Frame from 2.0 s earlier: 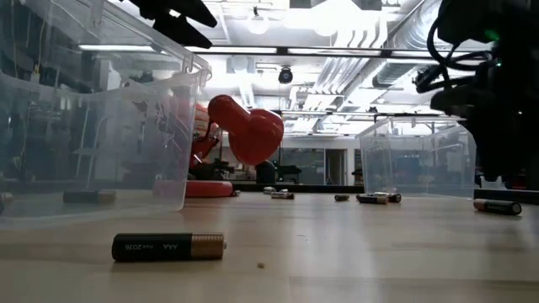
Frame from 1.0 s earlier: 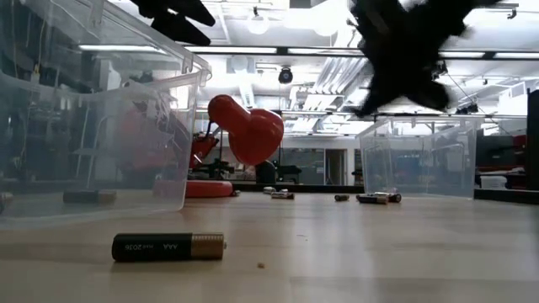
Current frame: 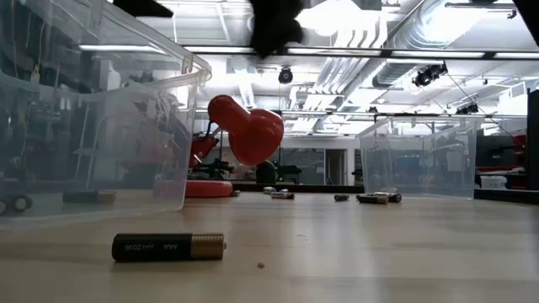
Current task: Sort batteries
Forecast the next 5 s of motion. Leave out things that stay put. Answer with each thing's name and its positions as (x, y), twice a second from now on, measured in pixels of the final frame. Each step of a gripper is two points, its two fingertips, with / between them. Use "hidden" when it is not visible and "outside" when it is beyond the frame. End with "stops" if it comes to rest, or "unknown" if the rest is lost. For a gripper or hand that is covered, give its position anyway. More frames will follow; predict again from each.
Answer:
black and copper battery: (373, 199) (373, 199) (373, 199) hidden hidden (35, 208) stops
black and copper battery: (168, 247) (168, 247) (168, 247) (168, 247) (168, 247) (168, 247) (168, 247) (180, 225) (238, 117) hidden (131, 185)
robot's left gripper: (173, 15)/outside (190, 16)/outside (196, 20)/outside (190, 7)/outside outside outside (189, 11)/outside (190, 17)/outside outside outside outside
robot's right gripper: (254, 61)/(263, 71) (357, 169)/(368, 171) (374, 210)/(380, 207) (301, 85)/(301, 86) outside outside/(235, 5) (277, 104)/(255, 128) (190, 228)/(195, 220) (252, 236)/(253, 236) outside (156, 20)/(173, 39)

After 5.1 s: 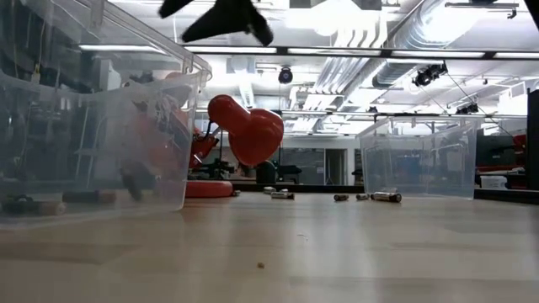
black and copper battery: (35, 208) (42, 207) (73, 204) (87, 202) stops
black and copper battery: (131, 185) (103, 200) (96, 200) stops
red desk lamp: (224, 145) (224, 145) (224, 145) (224, 145) (222, 145) (208, 145) (191, 145) (174, 145) (173, 145) (170, 145) (167, 145)
robot's left gripper: outside (211, 2)/outside (307, 51)/(313, 41) (328, 112)/(335, 108) (296, 135)/(301, 136) (262, 146)/(262, 148) (240, 149)/(240, 150) (247, 149)/(251, 149) (252, 164)/(263, 164) (241, 173)/(257, 178) (221, 191)/(237, 197)
robot's right gripper: (169, 19)/(187, 40) (310, 37)/(317, 40) (360, 44)/(366, 53) (361, 43)/(367, 55) (356, 39)/(363, 52) (353, 40)/(360, 53) (350, 45)/(357, 57) (347, 41)/(353, 53) stops

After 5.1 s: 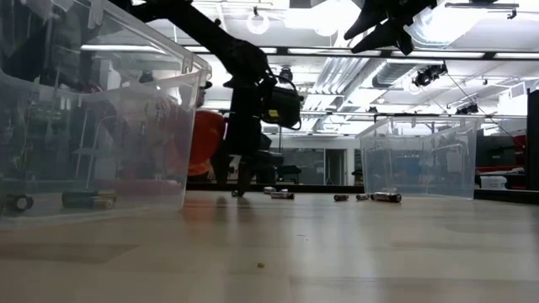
black and copper battery: (15, 204) (15, 204) (15, 204) (15, 204) (15, 204) (15, 204) (15, 204) (14, 204) (32, 204) (51, 204) (52, 204)
black and copper battery: (88, 202) (88, 202) (88, 202) (88, 202) (88, 202) (88, 202) (83, 203) (68, 204) (76, 204) (85, 204) (95, 202)
black and copper battery: (93, 199) (93, 199) (93, 199) (93, 199) (93, 199) (89, 200) (61, 200) (53, 201) (70, 201) (90, 200) (97, 200)
black and copper battery: (236, 194) (241, 194) (263, 163) (271, 122) (173, 30) (83, 73) (137, 203) (150, 206) (154, 206) stops
silver and black battery: (283, 195) (283, 195) (283, 195) (283, 195) (283, 195) (283, 195) (283, 195) (283, 195) (336, 145) (392, 91) (409, 105)
robot's left gripper: (222, 192)/(239, 198) (239, 197)/(256, 199) (251, 200)/(254, 200) (288, 121)/(289, 121) (211, 29)/(211, 28) (78, 85)/(76, 83) (87, 118)/(62, 106) (86, 112)/(62, 96) (135, 87)/(120, 79) (182, 64)/(180, 57) (191, 65)/(191, 58)
robot's right gripper: (345, 40)/(352, 52) (345, 41)/(351, 52) (345, 40)/(352, 52) (345, 42)/(352, 53) (305, 58)/(310, 71) (297, 63)/(300, 76) (280, 141)/(285, 146) (282, 202)/(286, 200) (291, 125)/(292, 125) (391, 88)/(391, 88) (416, 125)/(422, 123)

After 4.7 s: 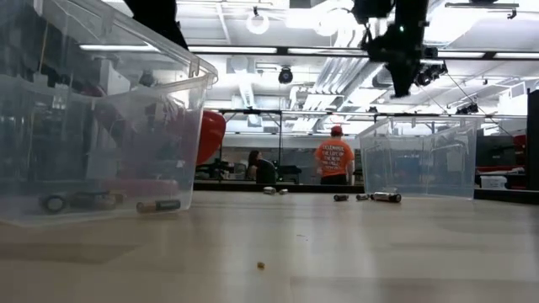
black and copper battery: (91, 202) (98, 202) (98, 202) (98, 202) (98, 202) (98, 202) (98, 202) (90, 202) (78, 203) (84, 202) (89, 200)
silver and black battery: (401, 95) (415, 114) (431, 194) stops
black and copper battery: (341, 198) (341, 198) (341, 198) (342, 198) (343, 198) hidden hidden (133, 197) (151, 204) (139, 206) (128, 207)
robot's left gripper: (190, 65)/(189, 58) (197, 56)/(198, 50) (201, 49)/(205, 42) (202, 48)/(207, 39) (212, 7)/outside outside outside outside outside outside outside
robot's right gripper: (400, 97)/(402, 97) (410, 117)/(419, 117) (347, 97)/(345, 102) (350, 188)/(338, 185) (349, 206)/(348, 205) (230, 50)/(230, 50) outside outside (291, 77)/(288, 85) (374, 99)/(374, 108) (403, 166)/(415, 167)

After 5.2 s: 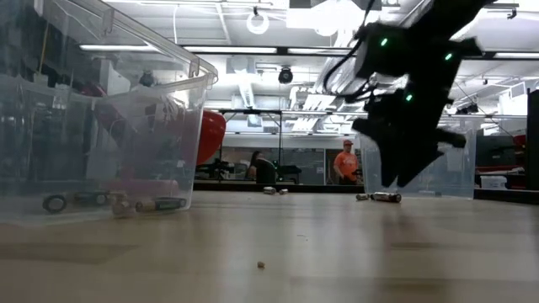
silver and black battery: (387, 197) (388, 197) (389, 197) (386, 197) (382, 197) (377, 197) (376, 197) (376, 197) (376, 197) (370, 182) (344, 108)
silver and black battery: (362, 197) (362, 197) (362, 197) (355, 196) (342, 196) (329, 195) (319, 194) (314, 194) (311, 194) (313, 194) (315, 194)
robot's right gripper: (385, 186)/(398, 186) (379, 197)/(391, 196) (388, 183)/(399, 181) (391, 200)/(402, 198) (385, 202)/(393, 202) (339, 164)/(345, 166) (339, 164)/(344, 166) (366, 176)/(360, 175) (370, 192)/(361, 191) (387, 205)/(381, 204) (326, 111)/(326, 111)

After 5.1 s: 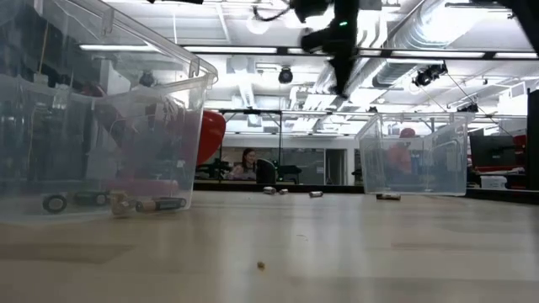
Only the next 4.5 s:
silver and black battery: (423, 191) (423, 191) (417, 191) (401, 191) (394, 191) (394, 191) (394, 191) (394, 191) (394, 191) (387, 190)
silver and black battery: (339, 93) (384, 114) (389, 147) (379, 178) (373, 190) (373, 190) (373, 190) (373, 190) (373, 190) (365, 189)
black and copper battery: (388, 197) (388, 197) (384, 197) (374, 198) stops
clear plastic bin: (414, 154) (414, 154) (406, 152) (389, 148) (381, 146) (381, 146) (381, 146) (381, 146) (381, 146) (375, 146)
robot's right gripper: (340, 96)/(340, 96) (396, 121)/(399, 120) (398, 148)/(404, 146) (384, 161)/(384, 161) (391, 160)/(391, 160) (369, 120)/(369, 120) (353, 104)/(358, 109) (392, 91)/(402, 95) (426, 113)/(440, 114) (411, 128)/(420, 128)

